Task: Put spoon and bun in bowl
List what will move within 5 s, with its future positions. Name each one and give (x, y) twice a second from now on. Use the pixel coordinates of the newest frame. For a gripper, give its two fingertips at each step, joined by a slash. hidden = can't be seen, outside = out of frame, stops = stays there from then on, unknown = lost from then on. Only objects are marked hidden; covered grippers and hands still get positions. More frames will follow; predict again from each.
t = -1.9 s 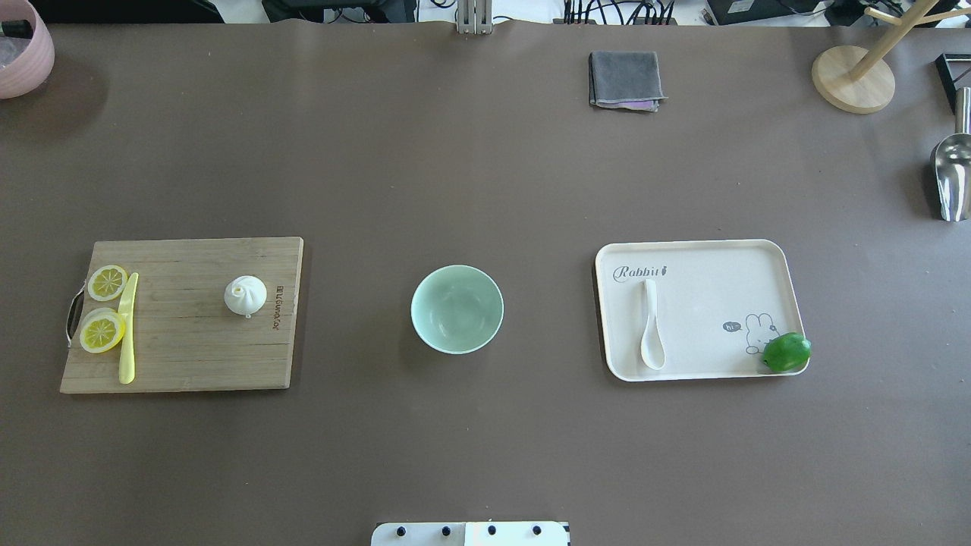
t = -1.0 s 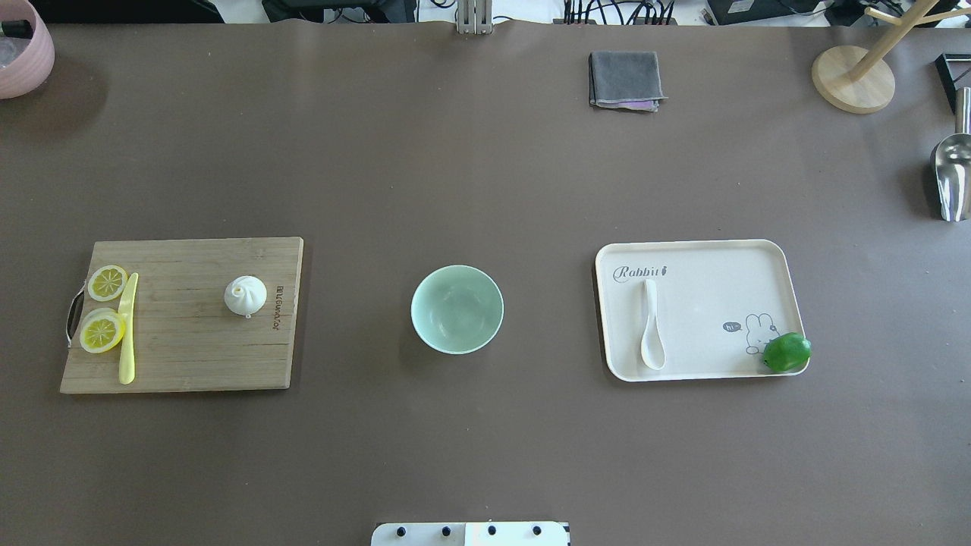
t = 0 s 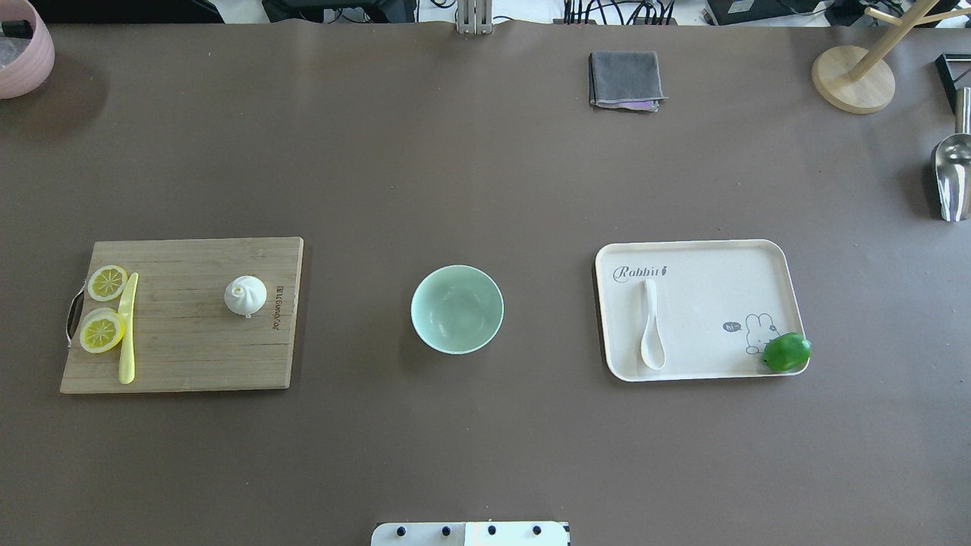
robot's left gripper: outside outside (21, 165)/(71, 181) (84, 189)/(132, 202) (139, 209)/(188, 223) stops
robot's right gripper: outside outside (946, 212)/outside (816, 228)/(876, 234) (721, 259)/(778, 268) (661, 300)/(701, 305) (649, 311)/(680, 314) (647, 310)/(670, 311) (639, 308)/(661, 309) stops

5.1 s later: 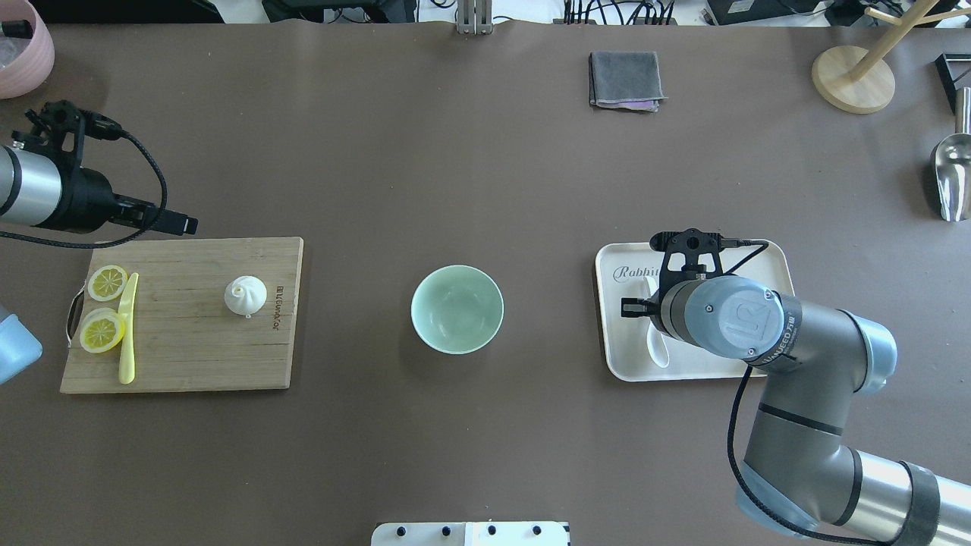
white ceramic spoon: (655, 325) (624, 309) (528, 290) hidden hidden hidden (472, 302) stops
white steamed bun: (246, 296) (246, 296) (246, 296) (246, 296) (246, 296) (246, 296) (246, 296) (254, 294) (286, 290) (382, 283) (436, 308)
robot's left gripper: (145, 213)/(194, 227) (144, 213)/(194, 227) (144, 213)/(194, 227) (144, 214)/(194, 228) (145, 216)/(194, 230) (162, 231)/(211, 244) (209, 274)/(259, 287) (237, 295)/(267, 304) (285, 280)/(294, 283) (388, 282)/(394, 283) (448, 303)/(455, 304)
robot's right gripper: (647, 308)/(656, 308) (612, 283)/(622, 285) (535, 269)/(544, 274) (484, 277)/(492, 283) (472, 287)/(481, 294) (467, 243)/(520, 273) (581, 182)/(651, 196) (659, 143)/(731, 147) (718, 126)/(791, 125) (861, 124)/(930, 114) (951, 136)/outside

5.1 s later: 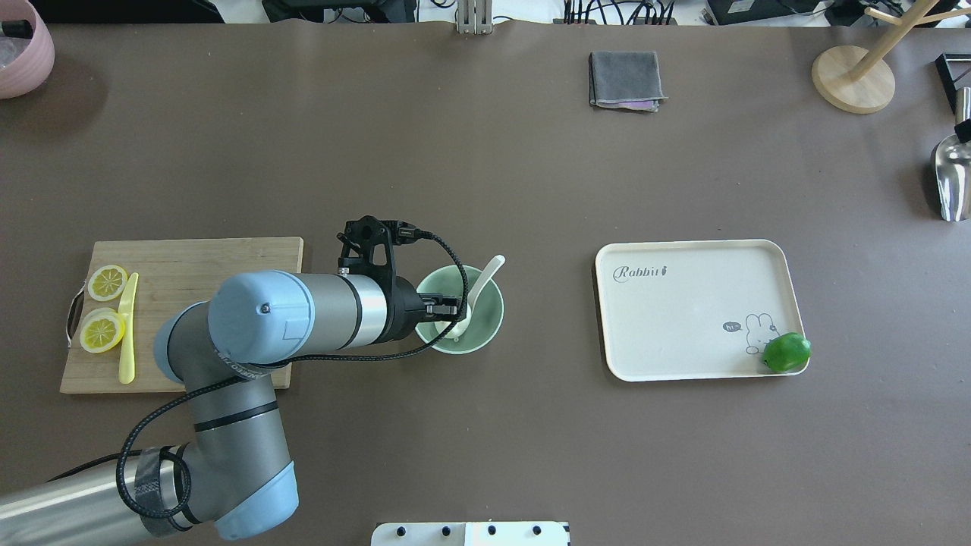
robot's left gripper: (445, 303)/(458, 304) (402, 286)/(456, 292) (258, 208)/(316, 223) outside/(51, 159) outside outside outside stops
robot's right gripper: (956, 137)/outside outside outside outside outside outside outside outside outside outside outside

